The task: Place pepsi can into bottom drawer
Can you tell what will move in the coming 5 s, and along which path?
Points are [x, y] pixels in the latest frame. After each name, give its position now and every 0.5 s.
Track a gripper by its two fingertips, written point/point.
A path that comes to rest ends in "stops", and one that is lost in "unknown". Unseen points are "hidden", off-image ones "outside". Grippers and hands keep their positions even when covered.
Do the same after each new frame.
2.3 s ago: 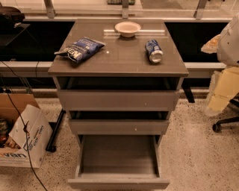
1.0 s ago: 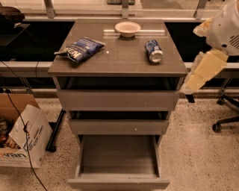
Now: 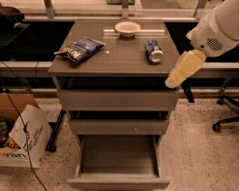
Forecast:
blue pepsi can: [154, 51] [154, 51] [154, 51] [154, 51] [154, 51] [154, 51] [154, 51] [154, 51] [155, 51] [157, 51] [159, 52]
robot gripper with yellow fingers: [169, 85]/[187, 36] [154, 84]/[178, 44] [144, 81]/[169, 47] [140, 76]/[166, 47] [136, 71]/[163, 47] [134, 65]/[160, 47] [133, 58]/[158, 44] [137, 54]/[160, 44] [142, 52]/[160, 45] [148, 54]/[163, 46] [153, 55]/[165, 48]

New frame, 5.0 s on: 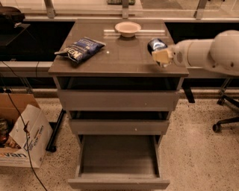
blue pepsi can: [159, 52] [155, 70] [153, 93] [148, 90] [143, 94] [140, 102] [140, 106] [134, 117] [130, 133] [129, 137] [126, 142]
robot gripper with yellow fingers: [153, 55]/[165, 48] [151, 75]/[162, 64] [151, 101]/[158, 83] [146, 99]/[154, 81] [141, 102]/[149, 86] [137, 109]/[146, 95] [138, 112]/[147, 100] [132, 124]/[140, 112] [128, 139]/[136, 128] [128, 143]/[135, 132] [125, 148]/[131, 137]

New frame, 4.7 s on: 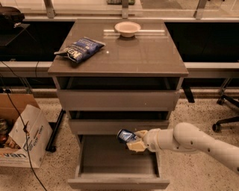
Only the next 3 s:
blue pepsi can: [128, 139] [124, 144] [121, 148] [119, 152] [119, 154] [118, 156] [117, 157]
robot gripper with yellow fingers: [127, 145]/[134, 134] [123, 149]/[130, 139] [119, 154]/[126, 145] [117, 157]/[124, 149] [117, 159]/[124, 151] [116, 160]/[123, 153] [115, 162]/[122, 155]

